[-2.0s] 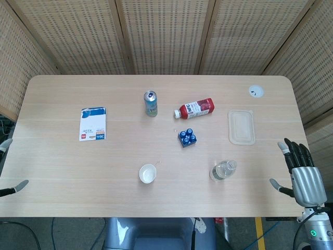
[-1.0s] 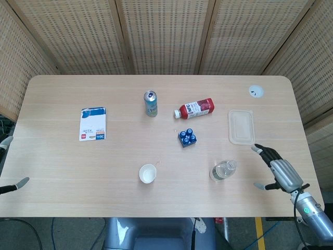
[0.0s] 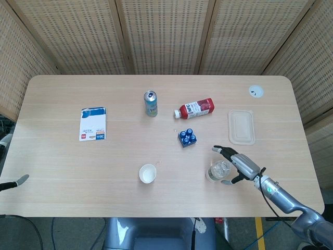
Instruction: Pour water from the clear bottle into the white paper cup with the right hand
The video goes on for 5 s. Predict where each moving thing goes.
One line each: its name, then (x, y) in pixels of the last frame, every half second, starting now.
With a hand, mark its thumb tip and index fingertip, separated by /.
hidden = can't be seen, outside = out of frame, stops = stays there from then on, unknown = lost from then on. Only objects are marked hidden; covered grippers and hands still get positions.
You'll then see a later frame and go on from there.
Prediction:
clear plastic water bottle: (217, 171) (216, 173) (215, 173) (214, 173) (213, 169) (208, 156) (194, 152) (186, 149) (183, 148) (180, 149) (178, 149)
right robot hand: (221, 182)/(212, 149) (214, 184)/(204, 152) (212, 183)/(202, 155) (209, 182)/(204, 163) (207, 177)/(202, 164) (207, 166)/(198, 151) (195, 161)/(185, 145) (188, 159)/(177, 142) (183, 159)/(172, 142) (181, 159)/(169, 142) (178, 158)/(166, 143)

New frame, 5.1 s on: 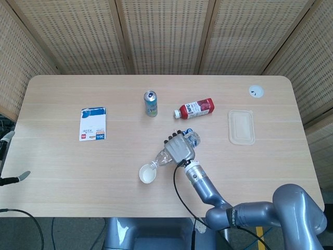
clear plastic water bottle: (178, 149) (178, 148) (178, 148) (178, 148) (175, 149) (173, 151) (182, 151) (186, 150) (186, 152) (187, 154) (189, 154)
right robot hand: (177, 158)/(165, 143) (178, 158)/(166, 143) (178, 158)/(166, 143) (178, 158)/(166, 143) (175, 160)/(164, 142) (172, 161)/(166, 143) (176, 159)/(174, 144) (179, 158)/(177, 145) (180, 161)/(177, 148) (182, 163)/(176, 142) (186, 164)/(180, 134)

